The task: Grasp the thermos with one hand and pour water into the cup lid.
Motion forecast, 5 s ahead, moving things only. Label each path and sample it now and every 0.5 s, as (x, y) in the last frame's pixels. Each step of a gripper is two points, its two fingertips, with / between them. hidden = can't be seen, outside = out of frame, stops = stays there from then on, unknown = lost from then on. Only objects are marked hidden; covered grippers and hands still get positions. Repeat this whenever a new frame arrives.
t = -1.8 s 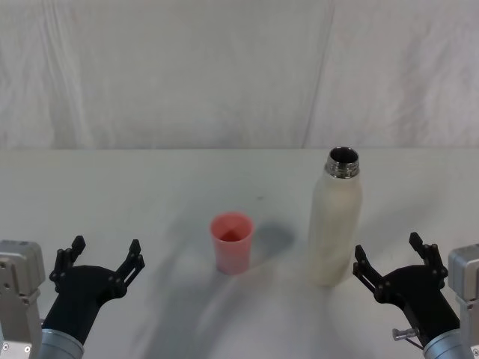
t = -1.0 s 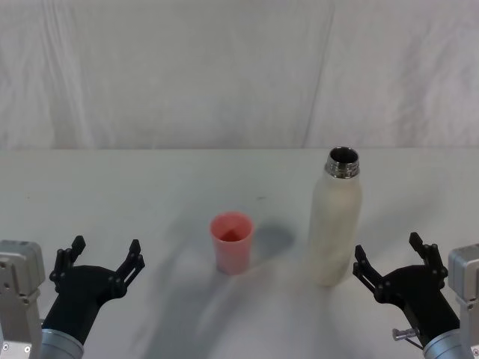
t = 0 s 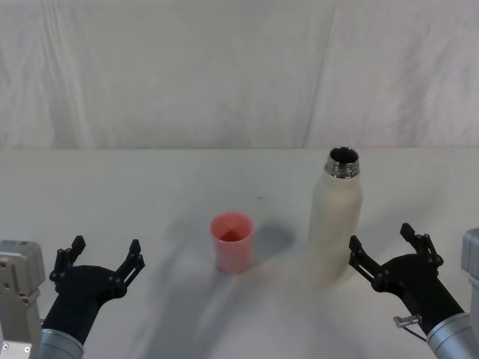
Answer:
robot's right gripper: (353, 227)/(402, 217) (340, 223)/(387, 210) (336, 215)/(383, 201) (323, 211)/(368, 196) (315, 211)/(360, 195) (314, 208)/(359, 194) (313, 204)/(356, 191) (305, 207)/(348, 195) (301, 207)/(344, 194) stops

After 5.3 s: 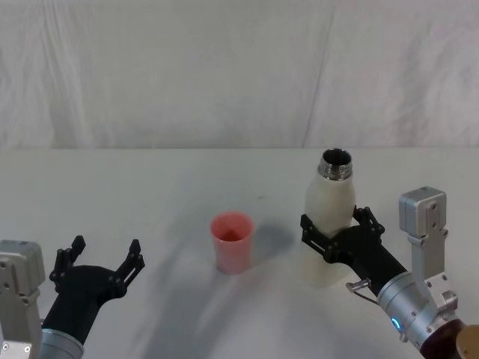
white thermos bottle: (328, 222) (330, 207) (325, 192) (315, 182) (303, 191) (298, 193) (303, 190) (304, 187) (302, 183) (302, 180) (302, 178)
robot's right gripper: (303, 207)/(343, 194) (305, 200)/(346, 186) (303, 174)/(342, 149) (289, 181)/(322, 146) (280, 200)/(306, 160) (275, 202)/(296, 161) (281, 199)/(299, 159) (283, 196)/(298, 156) (281, 192)/(295, 153) (280, 190)/(292, 151) (283, 188)/(293, 149)

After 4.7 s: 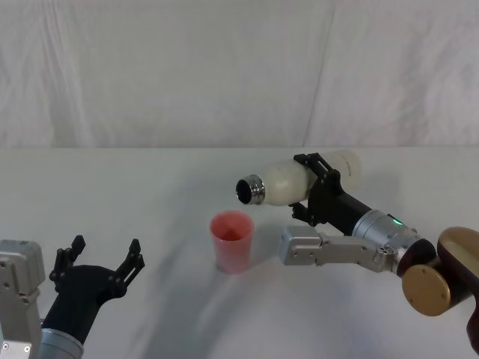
white thermos bottle: (302, 179) (303, 177) (304, 174) (304, 172) (304, 170) (304, 170) (305, 171) (307, 170) (308, 173) (308, 175) (308, 178)
robot's right gripper: (281, 190)/(292, 151) (283, 188)/(293, 149) (284, 185)/(292, 146) (285, 183)/(292, 145) (284, 183)/(290, 145) (284, 183)/(290, 145) (286, 183)/(291, 145) (288, 183)/(293, 145) (288, 186)/(294, 148) (283, 194)/(292, 155) (277, 200)/(293, 158)

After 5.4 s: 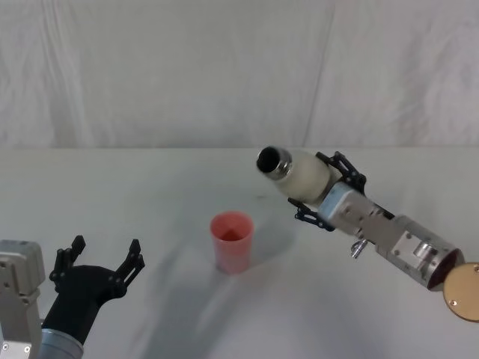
white thermos bottle: (308, 179) (330, 181) (351, 182) (363, 188) (369, 198) (365, 202) (360, 202) (362, 200) (370, 201) (374, 206) (378, 205)
robot's right gripper: (287, 188)/(314, 148) (311, 173)/(350, 143) (327, 172)/(369, 150) (341, 176)/(383, 159) (345, 187)/(387, 172) (338, 189)/(379, 175) (332, 188)/(373, 175) (335, 187)/(376, 174) (346, 182)/(388, 171) (349, 191)/(392, 182) (352, 189)/(395, 181)

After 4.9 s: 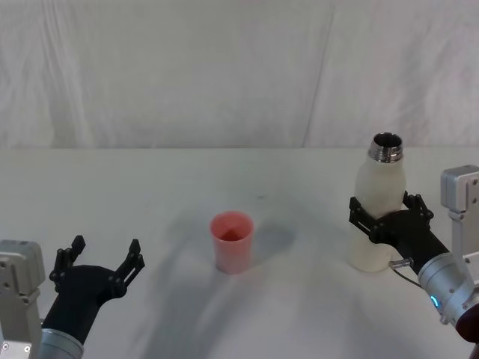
robot's right gripper: (352, 189)/(396, 181) (350, 187)/(394, 179) (348, 189)/(391, 181) (347, 190)/(390, 181) (346, 189)/(391, 180) (346, 190)/(391, 181) (347, 190)/(392, 181) (352, 190)/(397, 183) (351, 198)/(396, 190) (356, 204)/(402, 195) (366, 210)/(412, 201)

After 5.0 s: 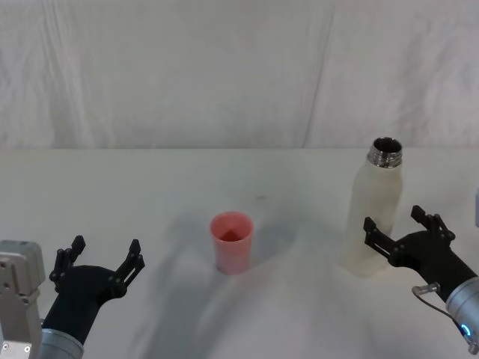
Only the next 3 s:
robot's right gripper: (366, 210)/(412, 201) (386, 211)/(433, 204) (370, 223)/(417, 210) (366, 232)/(415, 218) (366, 236)/(414, 222) (358, 235)/(407, 221) (353, 235)/(401, 221)

